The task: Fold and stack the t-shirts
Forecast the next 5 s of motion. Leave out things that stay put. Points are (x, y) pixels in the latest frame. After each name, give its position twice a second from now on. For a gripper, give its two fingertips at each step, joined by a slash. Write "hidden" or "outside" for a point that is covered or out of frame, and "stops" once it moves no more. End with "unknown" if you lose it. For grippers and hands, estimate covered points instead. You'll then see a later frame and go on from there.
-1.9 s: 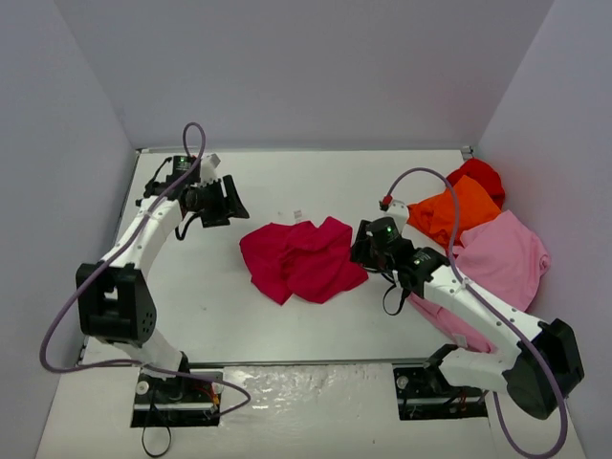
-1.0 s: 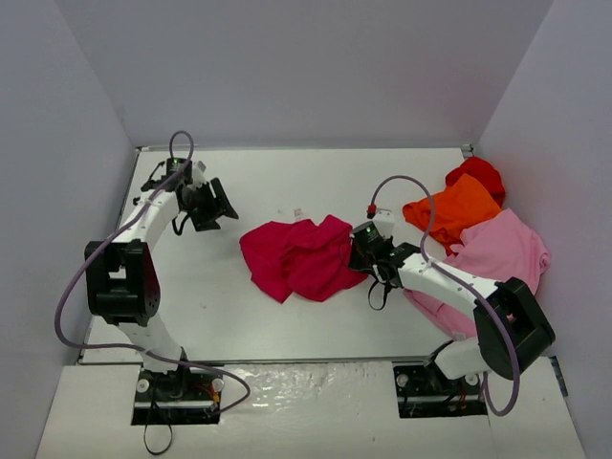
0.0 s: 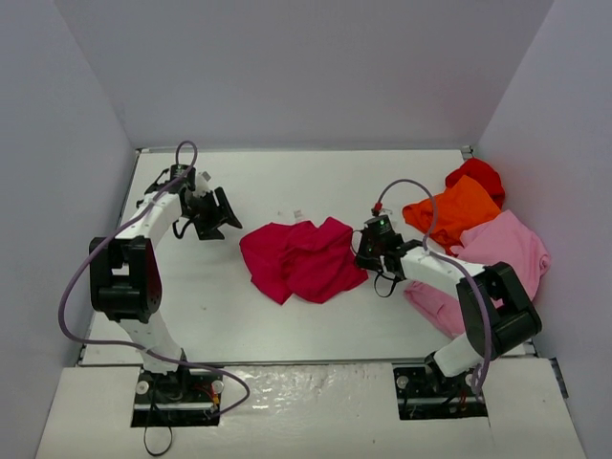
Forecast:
crimson t-shirt: (303, 259) (305, 260) (306, 260) (300, 253) (277, 216) (276, 208) (275, 230) (274, 260) (281, 247) (285, 244) (289, 243)
left gripper: (242, 228)/(224, 238) (251, 234)/(233, 246) (260, 238)/(244, 248) (241, 225)/(238, 227) (171, 170)/(168, 174) (115, 176)/(112, 180) (116, 186)/(113, 191) (132, 197)/(129, 202) (178, 180)/(176, 183) (219, 211)/(206, 214) (258, 249)/(232, 253)
right gripper: (357, 262)/(361, 266) (360, 253)/(363, 256) (362, 251)/(364, 254) (365, 245)/(367, 248) (394, 198)/(396, 202) (446, 175)/(448, 179) (449, 181)/(451, 185) (441, 195)/(443, 199) (401, 187)/(404, 190) (391, 215)/(401, 220) (384, 249)/(403, 257)

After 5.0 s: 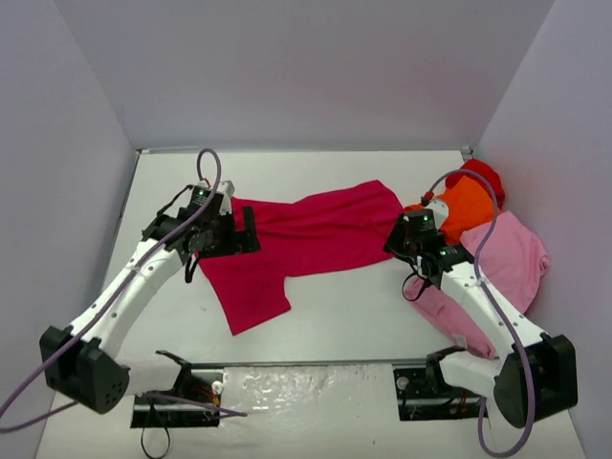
left gripper: (258, 249)/(232, 253) (268, 297)/(224, 302) (279, 312)/(236, 302) (277, 329)/(244, 316) (266, 326)/(259, 323) (260, 326)/(256, 325) stops
right gripper: (384, 249)/(403, 257) (383, 258)/(401, 267) (374, 253)/(395, 263) (374, 254)/(395, 265) (377, 250)/(397, 261) (386, 250)/(403, 260) (403, 239)/(415, 251) (408, 228)/(418, 243) (410, 236)/(415, 242) stops

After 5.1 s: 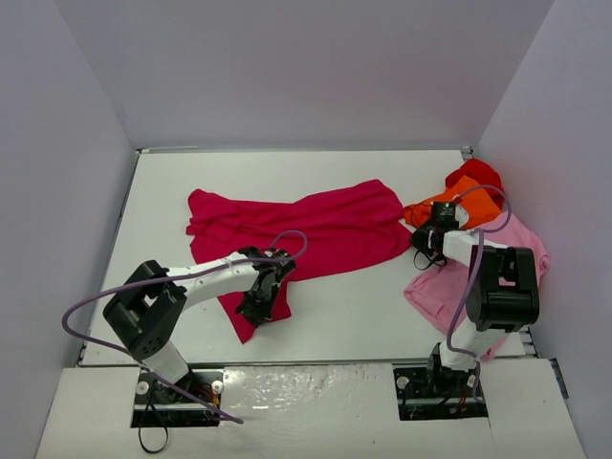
crimson t-shirt: (292, 244) (298, 222) (290, 205) (310, 212) (311, 263) (309, 247) (275, 205) (279, 216) (317, 255) (313, 241) (291, 226)
left gripper: (257, 327)/(253, 326) (236, 248)/(231, 250) (170, 195)/(167, 199) (96, 204)/(93, 208) (104, 200)/(101, 205) (152, 173)/(149, 177) (102, 196)/(99, 200) (97, 211)/(94, 216) (160, 201)/(157, 205) (198, 159)/(195, 163) (210, 130)/(174, 133)
right gripper: (411, 237)/(413, 241) (424, 195)/(426, 198) (450, 153)/(451, 157) (516, 137)/(516, 143) (504, 148)/(505, 153) (470, 142)/(471, 147) (475, 136)/(476, 141) (477, 144)/(478, 148) (459, 157)/(461, 161) (427, 151)/(429, 155) (388, 137)/(402, 146)

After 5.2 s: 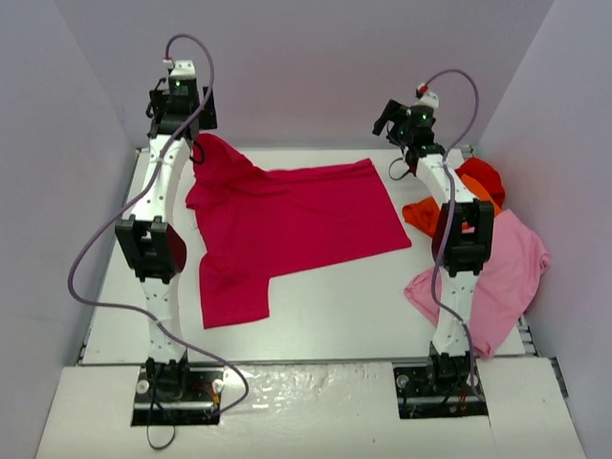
crimson t-shirt: (285, 227) (285, 229) (285, 229) (285, 229) (283, 231) (284, 241) (284, 243) (283, 247) (282, 253) (281, 258) (280, 259)
left gripper: (212, 126)/(161, 128) (209, 167)/(189, 172) (228, 213)/(222, 217) (246, 240)/(243, 243) (239, 237)/(236, 240) (212, 250)/(209, 252) (201, 257)/(199, 260) (192, 266)/(189, 268) (181, 275)/(178, 278) (173, 280)/(170, 283) (175, 268)/(172, 271)
right gripper: (375, 133)/(395, 144) (371, 181)/(388, 191) (369, 208)/(380, 215) (365, 229)/(371, 233) (361, 254)/(366, 257) (368, 272)/(373, 275) (267, 297)/(274, 300) (231, 318)/(239, 322) (215, 338)/(224, 342) (204, 343)/(214, 348) (213, 289)/(223, 295)

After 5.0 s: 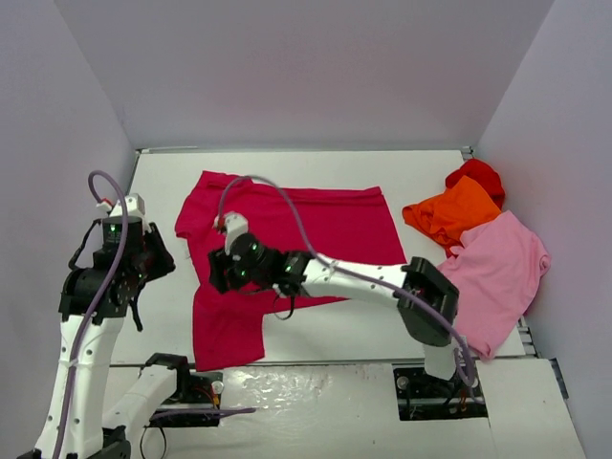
left gripper: (175, 267)/(172, 271) (246, 253)/(243, 256) (300, 247)/(297, 249) (315, 251)/(312, 253) (318, 255)/(316, 257) (317, 258)/(314, 260) (307, 257)/(304, 260) (256, 228)/(254, 231) (221, 215)/(218, 218) (212, 218)/(209, 221) (233, 231)/(230, 233)
right gripper: (213, 285)/(224, 292) (290, 222)/(304, 228) (344, 190)/(359, 196) (352, 203)/(364, 207) (352, 197)/(360, 200) (352, 176)/(361, 181) (352, 174)/(366, 182) (349, 176)/(365, 183) (336, 193)/(347, 198) (325, 211)/(331, 214) (341, 210)/(347, 213)

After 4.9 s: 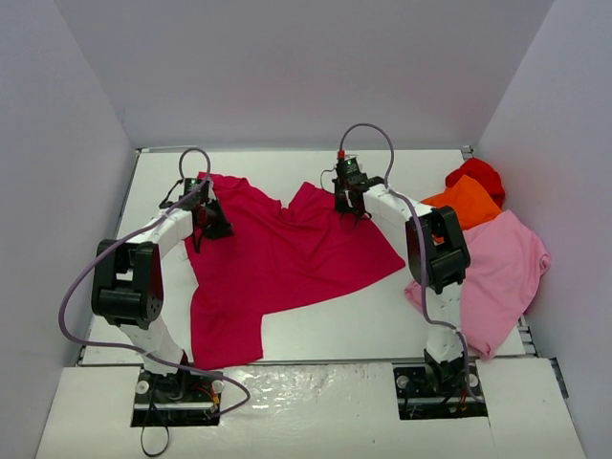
crimson t-shirt: (275, 262) (280, 260) (299, 251) (299, 251) (299, 252) (298, 255) stops
left gripper: (233, 233)/(230, 235) (231, 225)/(228, 228) (229, 220)/(227, 223) (244, 216)/(241, 219) (268, 217)/(266, 220) (258, 240)/(255, 242) (244, 247)/(241, 250) (230, 242)/(228, 245) (234, 258)/(231, 261) stops
right gripper: (338, 209)/(343, 212) (351, 213)/(357, 216) (381, 218)/(387, 221) (361, 211)/(366, 214) (345, 206)/(350, 209) (340, 226)/(346, 229) (322, 222)/(330, 226) (280, 181)/(295, 185) (264, 190)/(282, 196) (261, 189)/(278, 196) (259, 186)/(275, 194)

